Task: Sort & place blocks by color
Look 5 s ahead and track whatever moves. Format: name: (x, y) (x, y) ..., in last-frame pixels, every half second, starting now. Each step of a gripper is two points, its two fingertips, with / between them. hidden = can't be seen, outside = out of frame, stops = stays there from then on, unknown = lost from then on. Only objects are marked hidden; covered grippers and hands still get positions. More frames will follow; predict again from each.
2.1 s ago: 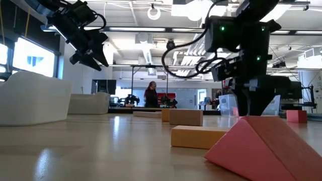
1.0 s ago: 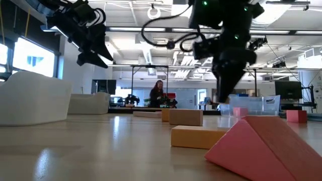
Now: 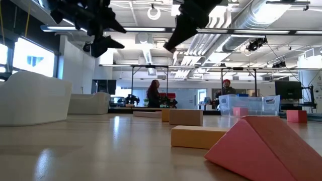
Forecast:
natural wood cube: (170, 48) (147, 13) hidden hidden hidden hidden hidden (120, 11) (108, 26) hidden hidden
robot's left gripper: (124, 47)/(126, 33) (135, 17)/outside (137, 5)/outside outside outside outside outside (129, 2)/outside (114, 34)/(113, 27) (78, 53)/(78, 48) (46, 73)/(45, 69)
robot's right gripper: (167, 48)/(167, 47) (141, 8)/(143, 7) outside outside outside outside outside (140, 10)/(145, 5) (151, 37)/(156, 33) (155, 50)/(162, 51) (156, 62)/(162, 64)

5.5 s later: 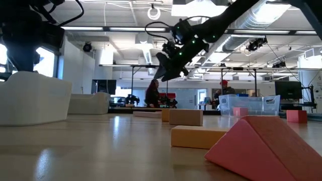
flat red block: hidden hidden hidden hidden hidden hidden (178, 94) (195, 86) (215, 84) (228, 84) (239, 87)
robot's left gripper: (29, 80)/(29, 76) (18, 88)/(18, 85) (17, 89)/(17, 88) (17, 90)/(17, 88) (19, 90)/(17, 87) (20, 90)/(18, 87) (26, 89)/(25, 87) (63, 73)/(62, 66) (102, 59)/(102, 52) (113, 55)/(114, 50) (121, 48)/(123, 44)
robot's right gripper: (154, 77)/(161, 80) (157, 92)/(164, 94) (159, 105)/(165, 106) (162, 109)/(168, 108) (163, 115)/(168, 113) (168, 115)/(171, 114) (179, 94)/(181, 93) (197, 87)/(199, 85) (219, 83)/(221, 80) (237, 76)/(239, 73) (239, 88)/(242, 86)

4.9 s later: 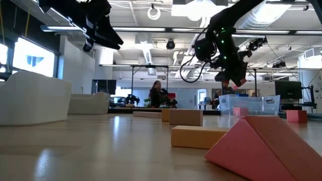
flat red block: (239, 84) (237, 93) (241, 105) (249, 111) stops
robot's left gripper: (120, 48)/(123, 44) (117, 53)/(119, 49) (96, 64)/(96, 55) (66, 53)/(56, 37) (30, 29)/outside outside outside outside outside outside outside
robot's right gripper: (240, 85)/(243, 82) (236, 94)/(239, 93) (235, 94)/(241, 91) (231, 92)/(238, 88) (221, 72)/(228, 70) (219, 71)/(227, 69) (219, 71)/(227, 69) (219, 71)/(227, 69) (219, 71)/(226, 69) (216, 69)/(224, 68) (214, 68)/(222, 67)

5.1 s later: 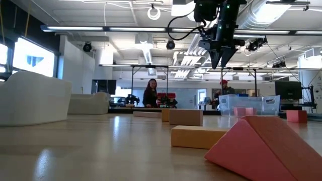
natural wood block: hidden hidden hidden hidden (12, 40) (37, 39) hidden hidden hidden hidden hidden
robot's left gripper: outside outside outside outside (20, 39)/(15, 35) (41, 47)/(40, 47) (26, 69)/(24, 70) (10, 84)/(5, 86) (13, 85)/(5, 86) (10, 85)/outside (18, 73)/(5, 70)
robot's right gripper: (214, 68)/(222, 67) (214, 68)/(222, 67) (213, 67)/(220, 66) (215, 66)/(220, 64) (220, 65)/(223, 66) (220, 63)/(222, 64) (200, 56)/(203, 60) (190, 69)/(193, 71) (188, 93)/(191, 92) (179, 96)/(181, 96) (177, 111)/(179, 109)

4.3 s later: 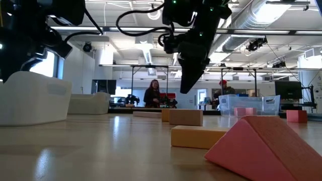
orange rectangular block: (173, 115) (173, 115) (173, 115) (171, 101) (169, 88) (165, 74) (157, 58) (148, 46) (146, 43) (138, 52) (118, 69)
robot's left gripper: (15, 85)/(7, 87) (13, 78)/(1, 77) (42, 67)/(32, 65) (84, 63)/(82, 65) (108, 67)/(105, 67) (130, 57)/(126, 54) (141, 46)/(138, 43) (143, 45)/(141, 40) (144, 43)/(143, 39) (139, 47)/(138, 44) (117, 68)/(117, 67)
robot's right gripper: (182, 93)/(184, 93) (178, 105)/(180, 104) (178, 119)/(180, 117) (176, 118)/(178, 118) (172, 96)/(173, 97) (169, 75)/(170, 77) (159, 58)/(160, 60) (150, 49)/(151, 52) (147, 45)/(148, 48) (151, 50)/(152, 54) (164, 62)/(167, 65)

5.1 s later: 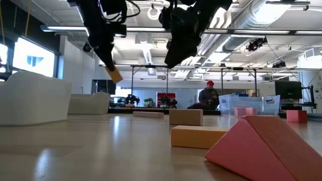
orange rectangular block: (114, 73) (101, 76) (92, 83) (90, 91) (89, 92) hidden hidden hidden hidden hidden hidden
robot's left gripper: (113, 70)/(113, 70) (99, 74)/(100, 75) (89, 78)/(92, 80) (88, 89)/(91, 91) (86, 88)/(90, 91) (81, 88)/(86, 92) (82, 82)/(87, 85) (83, 77)/(89, 80) stops
robot's right gripper: (167, 64)/(169, 68) (168, 76)/(170, 79) (168, 74)/(169, 77) (197, 83)/(197, 86) (256, 89)/(249, 89) (306, 84)/(293, 79) outside/(319, 67) outside outside outside outside

